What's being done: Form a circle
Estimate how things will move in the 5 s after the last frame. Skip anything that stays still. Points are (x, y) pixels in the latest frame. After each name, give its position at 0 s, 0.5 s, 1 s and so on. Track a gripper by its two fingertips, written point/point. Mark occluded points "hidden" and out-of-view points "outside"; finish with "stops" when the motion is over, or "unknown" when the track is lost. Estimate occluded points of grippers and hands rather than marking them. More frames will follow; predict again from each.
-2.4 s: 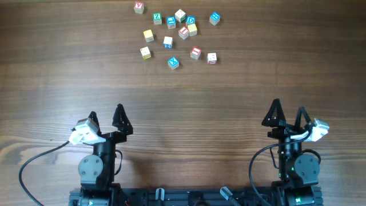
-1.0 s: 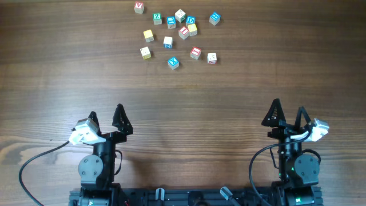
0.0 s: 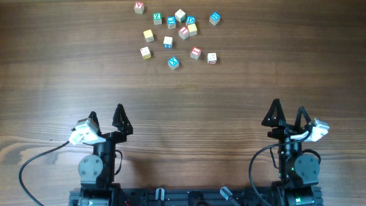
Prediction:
robot's left gripper: (95, 113)/(120, 105) (95, 113)/(120, 105) (95, 113)/(120, 105) (95, 113)/(120, 105) (95, 113)/(120, 105) (95, 113)/(120, 105) (95, 113)/(120, 105) (82, 114)/(106, 103) (29, 92)/(65, 80) outside outside

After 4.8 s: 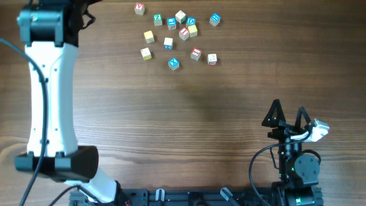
yellow-sided white block: (146, 54) (146, 54) (146, 54) (146, 54) (147, 54) (147, 54) (146, 55) (137, 61) hidden hidden hidden
robot's left gripper: outside (116, 1)/(116, 1) (142, 36)/(154, 33) (143, 51)/(155, 47) (142, 55)/(153, 51) (143, 53)/(152, 50) (144, 53)/(150, 51) (130, 54)/(137, 52) (173, 89)/(179, 89) (175, 87)/(180, 87) (170, 88)/(180, 88)

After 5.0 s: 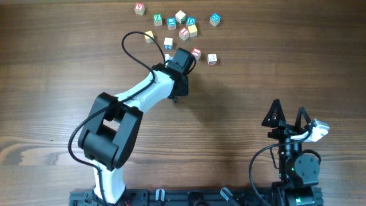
blue X block: hidden hidden (174, 64) hidden hidden hidden hidden (152, 100) (155, 100) stops
robot's left gripper: (170, 88)/(180, 88) (165, 82)/(179, 82) (161, 49)/(179, 45) (165, 61)/(176, 59) (161, 63)/(171, 61) (161, 62)/(168, 61) (148, 61)/(155, 59) (144, 94)/(151, 93) (153, 96)/(159, 94) stops

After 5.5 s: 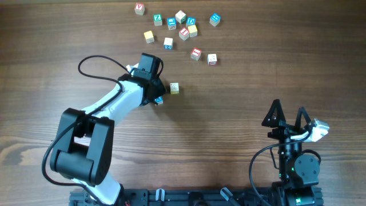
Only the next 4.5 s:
blue X block: (158, 100) (160, 99) (163, 98) (164, 97) (164, 97) (164, 98) (164, 101) stops
robot's left gripper: (149, 95)/(160, 89) (146, 93)/(146, 93) (156, 98)/(157, 98) (154, 102)/(155, 102) (155, 85)/(156, 84) (156, 93)/(157, 92) (158, 95)/(163, 93) (152, 101)/(161, 97) (152, 115)/(158, 113) (160, 119)/(167, 116)

